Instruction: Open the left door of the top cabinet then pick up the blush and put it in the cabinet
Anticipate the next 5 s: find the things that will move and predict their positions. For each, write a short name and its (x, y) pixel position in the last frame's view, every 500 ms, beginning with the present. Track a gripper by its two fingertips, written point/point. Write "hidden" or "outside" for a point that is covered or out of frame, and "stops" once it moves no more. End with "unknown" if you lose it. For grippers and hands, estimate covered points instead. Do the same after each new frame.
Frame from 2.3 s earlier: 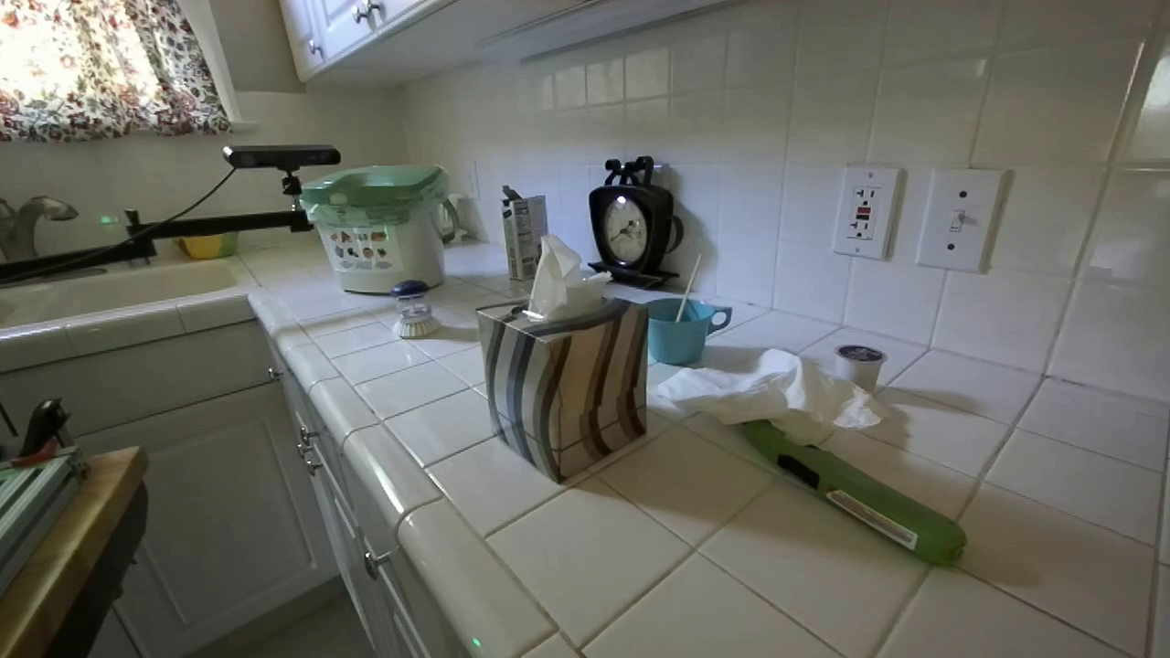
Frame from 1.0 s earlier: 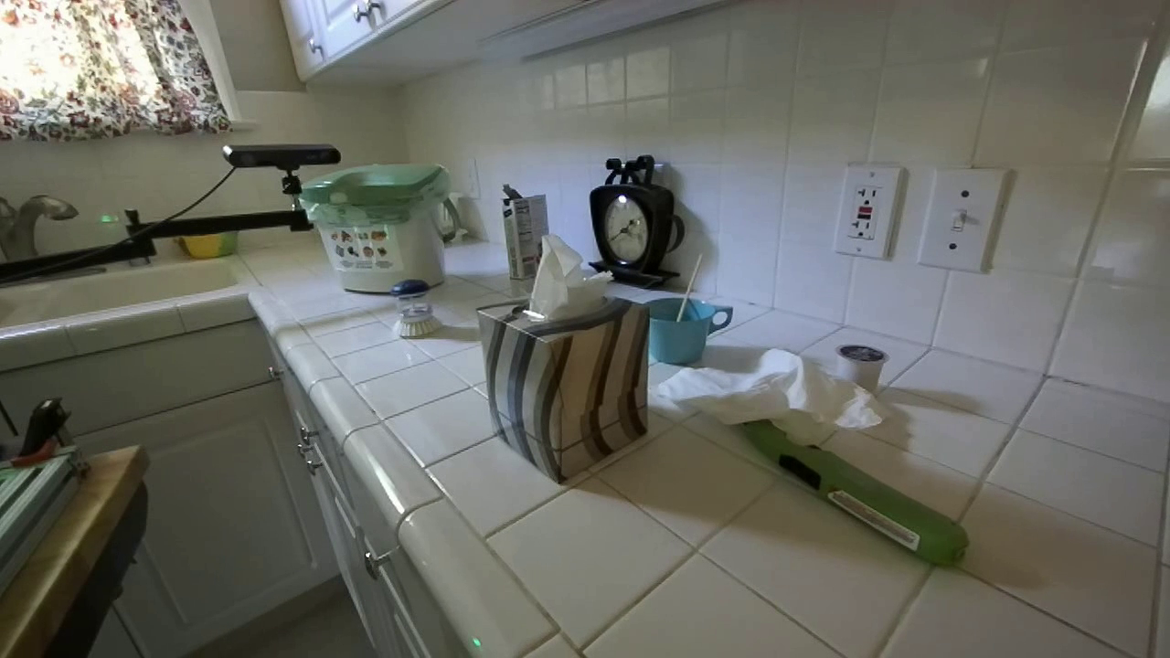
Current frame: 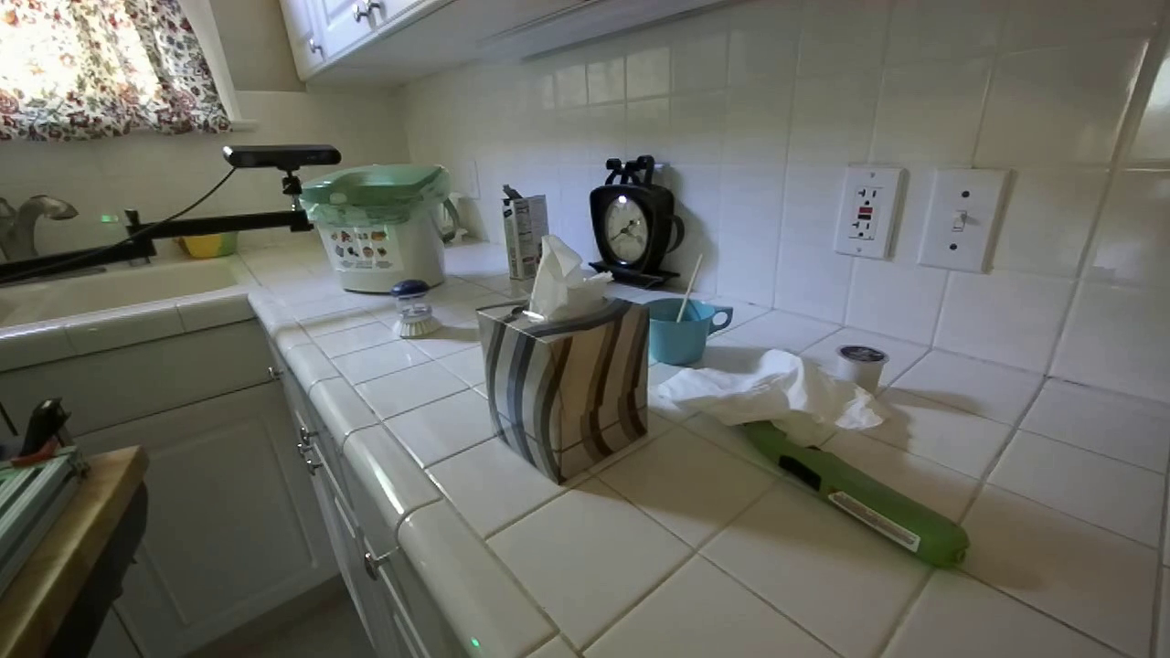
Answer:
gripper: outside outside outside outside outside outside outside outside (427, 78)/(358, 73) (433, 117)/(364, 111) (429, 123)/(358, 114)

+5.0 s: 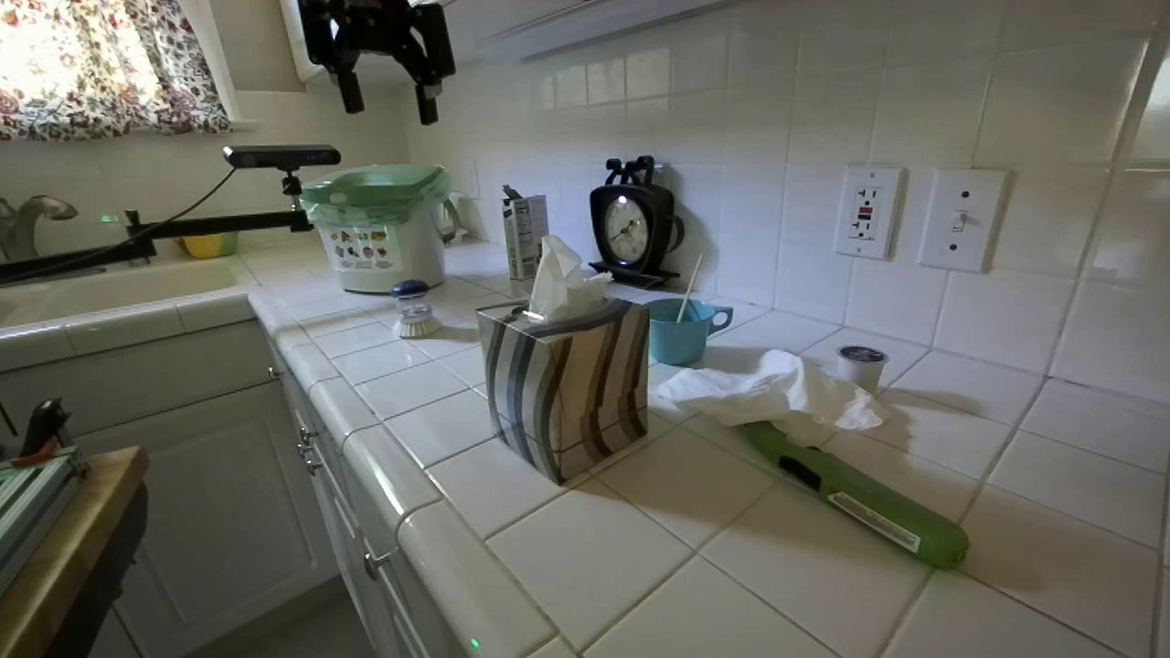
gripper: (429, 123)/(358, 114) (429, 125)/(359, 116) (444, 172)/(382, 161) (433, 209)/(374, 192) (405, 233)/(348, 210) (380, 261)/(323, 235) (400, 273)/(345, 252) (404, 276)/(350, 256) (413, 295)/(359, 280) (416, 295)/(362, 284) (426, 301)/(373, 293)

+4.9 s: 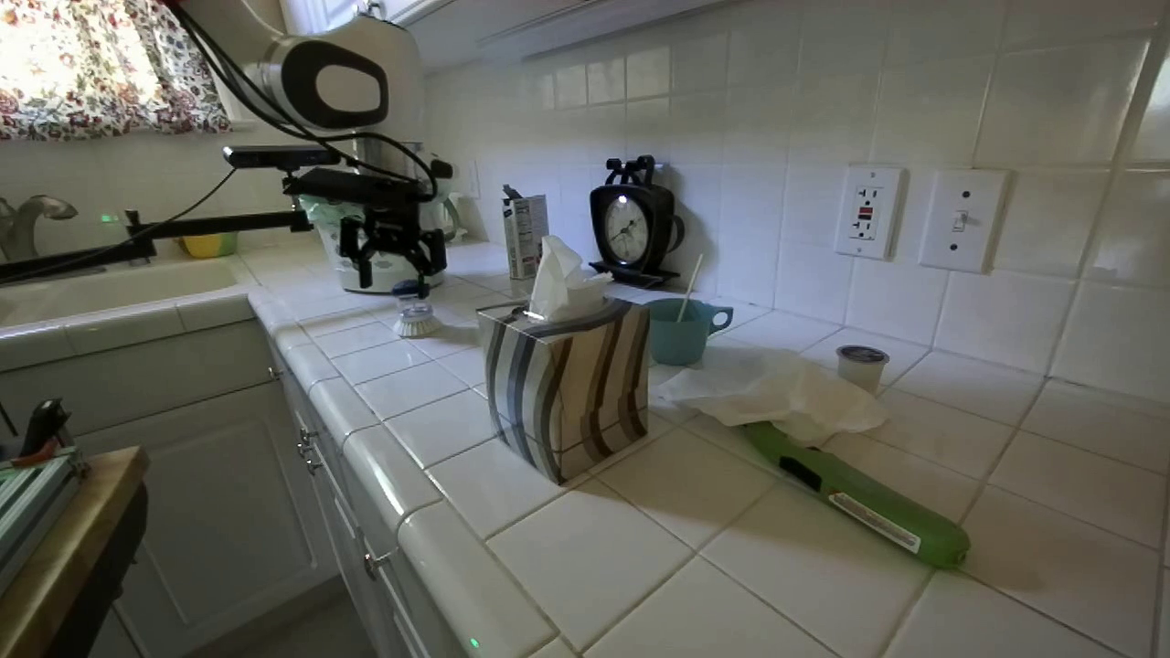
dish brush with blue knob and white bristles: (415, 311) (416, 309) (417, 308) (418, 308) (407, 320) (401, 303) (395, 242) (378, 166) (361, 90) hidden hidden
gripper: (423, 298)/(369, 289) (438, 304)/(385, 299) (440, 304)/(399, 301) (436, 306)/(403, 303) (424, 319)/(392, 314) (422, 319)/(389, 313) (412, 233)/(376, 229) (391, 99)/(347, 104) (379, 50)/(332, 60) (436, 10)/(388, 28) outside

